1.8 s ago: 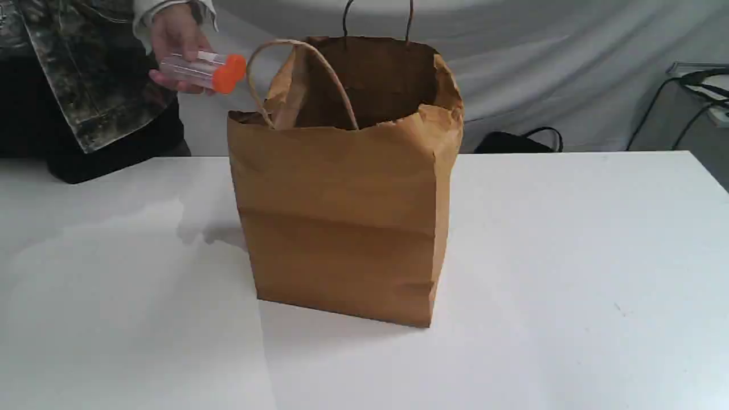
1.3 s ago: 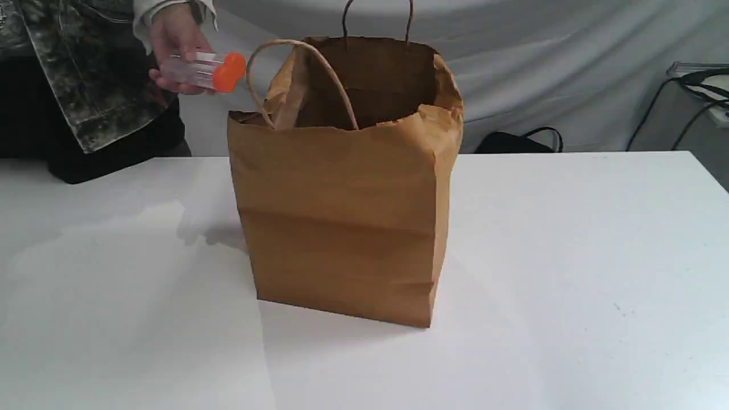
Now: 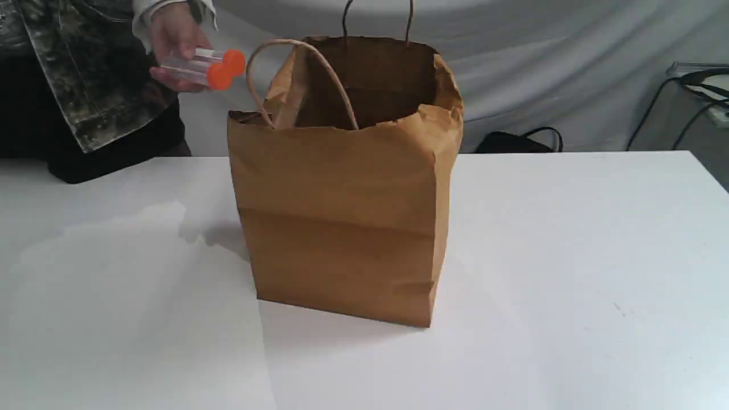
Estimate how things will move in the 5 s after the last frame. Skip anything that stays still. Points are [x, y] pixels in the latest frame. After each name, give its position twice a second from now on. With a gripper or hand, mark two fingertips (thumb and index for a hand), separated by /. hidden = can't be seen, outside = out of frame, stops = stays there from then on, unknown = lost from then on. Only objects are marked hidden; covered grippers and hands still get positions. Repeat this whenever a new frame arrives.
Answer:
brown paper bag: [347, 179] [347, 179] [347, 179] [347, 179] [347, 179] [347, 179] [347, 179] [347, 179] [346, 179] [342, 183] [337, 191]
robot's left gripper: outside outside outside outside outside [289, 2]/[304, 4] [272, 35]/[315, 40] [272, 47]/[316, 49] [302, 94]/[344, 99] [306, 102]/[338, 105] [321, 108]/[322, 108]

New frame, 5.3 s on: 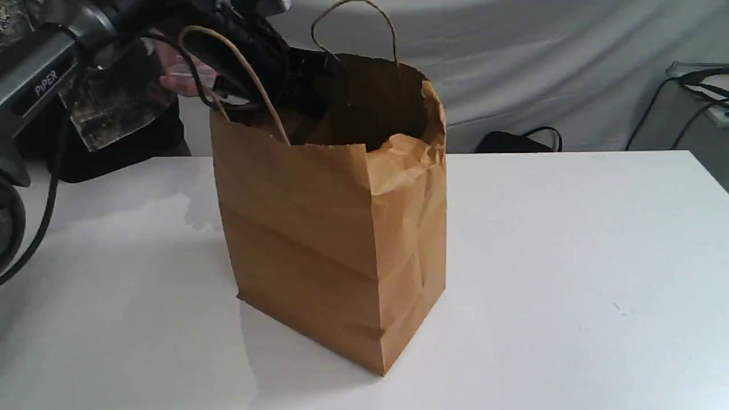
brown paper bag: [336, 206] [348, 190] [350, 184] [349, 186] [331, 190] [328, 193] [333, 172] [340, 146] [345, 126] [346, 135] [337, 143]
robot's left gripper: [321, 117]/[322, 117] [327, 98]/[328, 97] [324, 94]/[325, 94] [364, 93]/[365, 93] [308, 108]/[309, 108] [312, 112]/[313, 112] [320, 111]/[321, 111] [250, 63]/[252, 63] [250, 141]/[251, 141] [255, 186]/[255, 186] [257, 187]/[258, 187]
robot's right gripper: outside outside outside outside [468, 36]/[488, 14] [292, 41]/outside [279, 83]/[316, 52] [251, 92]/[251, 92] outside outside outside

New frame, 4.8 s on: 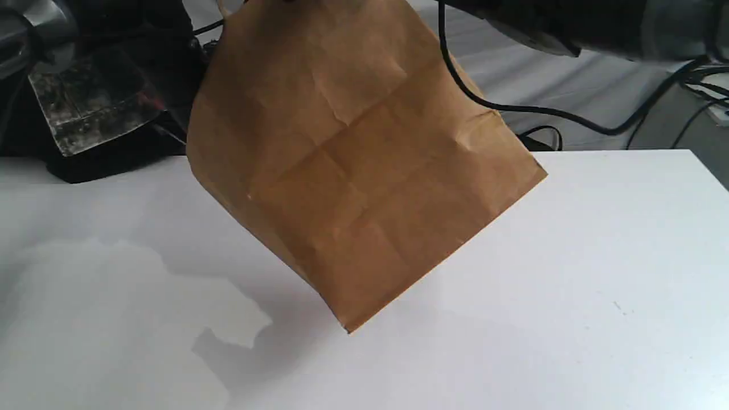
brown paper bag: [346, 140] [324, 147] [300, 166] [296, 173] stops
robot's left gripper: [257, 187]/[258, 187] [243, 162]/[244, 162] [236, 85]/[237, 85] [242, 85]/[243, 85] [224, 83]/[270, 83] [197, 31]/[255, 34] outside outside outside outside/[52, 140] outside/[63, 161]
robot's right gripper: outside outside [341, 53]/[341, 53] [356, 107]/[356, 107] [322, 139]/[387, 72] [324, 104]/[400, 33] outside outside outside outside outside

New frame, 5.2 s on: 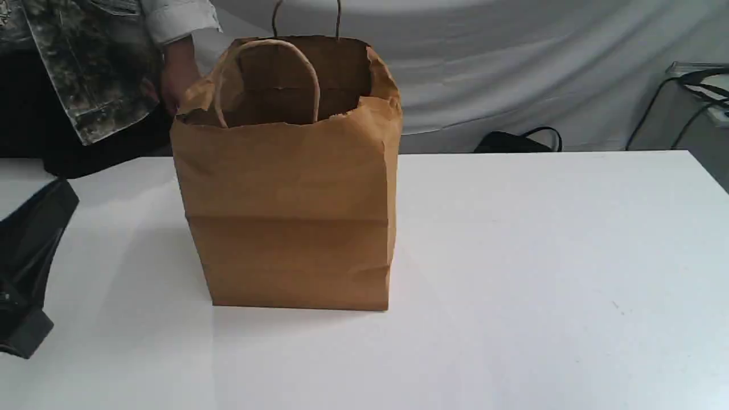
hand on the right: [175, 113]/[196, 124] [175, 113]/[196, 124] [175, 113]/[196, 124] [175, 113]/[196, 124] [134, 78]/[158, 88] [73, 25]/[100, 34] outside outside outside outside [247, 75]/[257, 97]
hand on the left: outside outside outside outside outside outside outside outside outside [35, 107]/[38, 124] [59, 100]/[57, 118]
robot's left gripper: outside/[87, 193] [7, 195]/[102, 221] outside/[40, 237] outside outside outside outside outside outside stops

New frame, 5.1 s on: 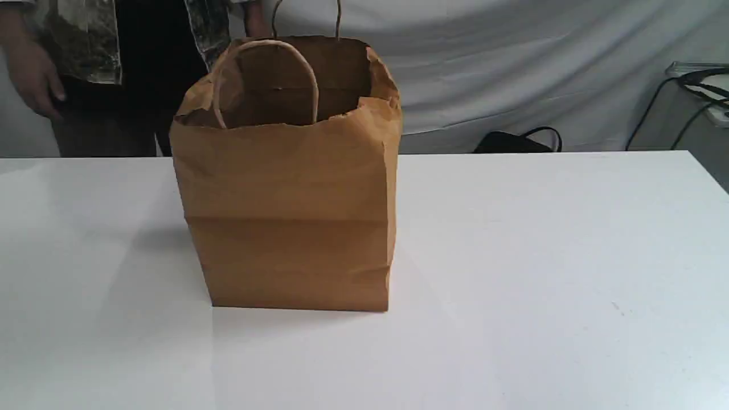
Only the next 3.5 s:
hand on the left: [64, 98]/[60, 117] [59, 94]/[58, 115] [57, 92]/[56, 113] [65, 90]/[64, 113] [55, 92]/[55, 112] [46, 93]/[47, 112] [51, 93]/[48, 115] [59, 93]/[54, 118]

